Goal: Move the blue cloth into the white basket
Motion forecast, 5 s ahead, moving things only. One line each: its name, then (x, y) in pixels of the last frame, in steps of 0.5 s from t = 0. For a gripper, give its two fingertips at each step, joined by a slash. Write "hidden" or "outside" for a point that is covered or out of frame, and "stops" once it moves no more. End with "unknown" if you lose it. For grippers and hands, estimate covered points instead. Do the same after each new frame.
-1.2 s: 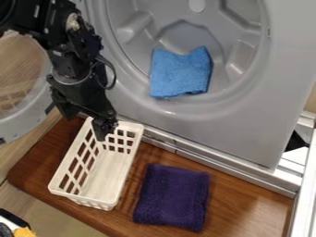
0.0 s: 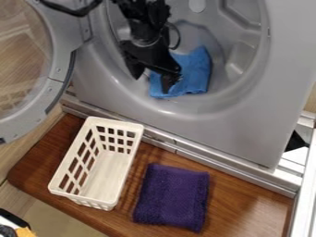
blue cloth: (180, 73) (185, 74) (190, 73) (179, 73) (160, 73) (136, 109) (113, 145) (103, 160) (103, 162) stops
black robot gripper: (136, 79)/(165, 94) (154, 84)/(175, 95) (164, 87)/(177, 95) (153, 82)/(163, 90) (132, 73)/(142, 82) (109, 112)/(119, 121) (86, 151)/(96, 160) (75, 160)/(89, 171) (74, 147)/(94, 163) (72, 135)/(98, 154) (71, 127)/(101, 149)

